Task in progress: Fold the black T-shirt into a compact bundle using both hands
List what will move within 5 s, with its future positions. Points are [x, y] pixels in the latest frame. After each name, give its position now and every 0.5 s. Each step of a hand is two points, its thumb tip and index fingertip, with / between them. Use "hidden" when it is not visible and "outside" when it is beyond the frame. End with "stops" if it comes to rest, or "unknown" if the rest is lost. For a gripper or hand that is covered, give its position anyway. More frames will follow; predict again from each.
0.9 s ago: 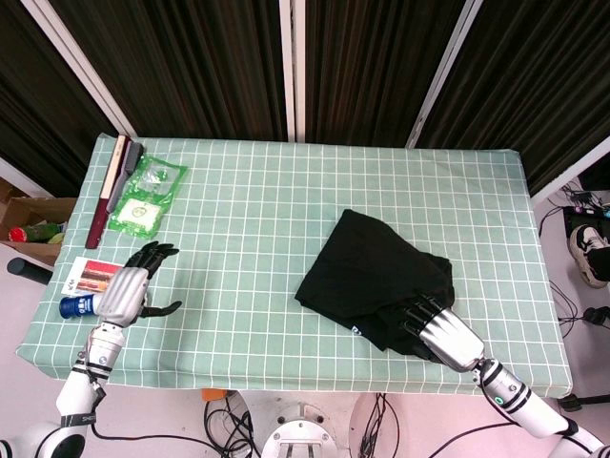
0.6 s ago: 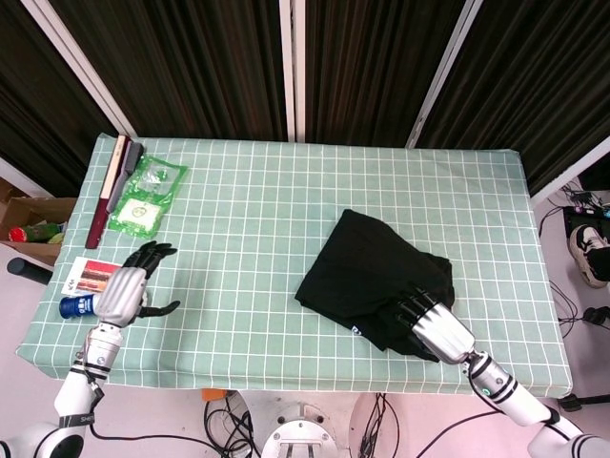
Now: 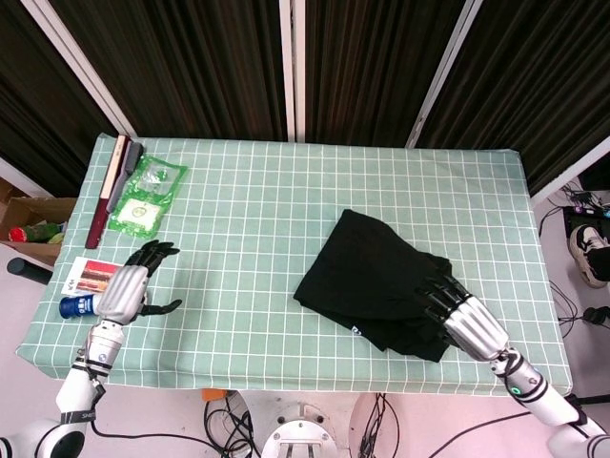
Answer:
black T-shirt: [378, 284] [379, 284] [379, 284] [379, 284] [378, 284] [401, 284] [394, 285] stops
right robot hand: [428, 329]/[420, 302] [441, 331]/[431, 303] [474, 315]/[466, 268] [459, 290]/[454, 261] [439, 292]/[430, 252] [487, 281]/[482, 257] [493, 298]/[489, 246] [445, 298]/[434, 258] [419, 321]/[411, 302] [433, 322]/[423, 297] [441, 320]/[433, 298]

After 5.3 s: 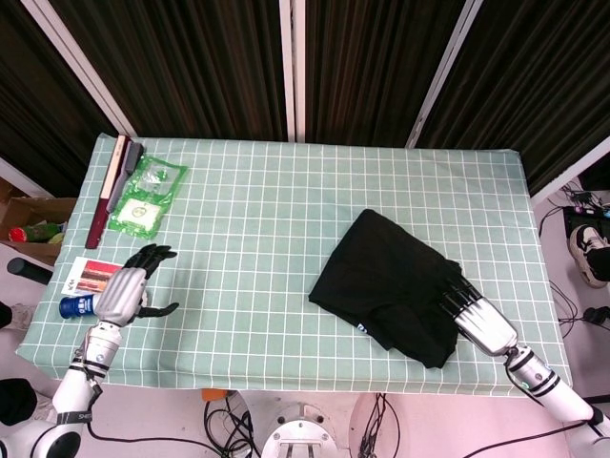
black T-shirt: [392, 287] [390, 287] [403, 288] [386, 282] [376, 280] stops
left robot hand: [178, 304]/[176, 254] [179, 302]/[177, 251] [178, 300]/[177, 249] [177, 302]/[177, 252] [174, 306]/[173, 256] [170, 307]/[169, 256] [171, 306]/[170, 256] [172, 308]/[171, 258] [165, 307]/[161, 256] [158, 307]/[154, 258] [130, 303]/[124, 254]
right robot hand: [446, 320]/[438, 299] [442, 315]/[435, 298] [446, 304]/[440, 286] [389, 281]/[382, 266] [344, 277]/[333, 258] [348, 285]/[329, 254] [365, 305]/[345, 276] [372, 325]/[346, 308] [392, 296]/[367, 275] [388, 257]/[374, 237] [409, 260]/[396, 227]

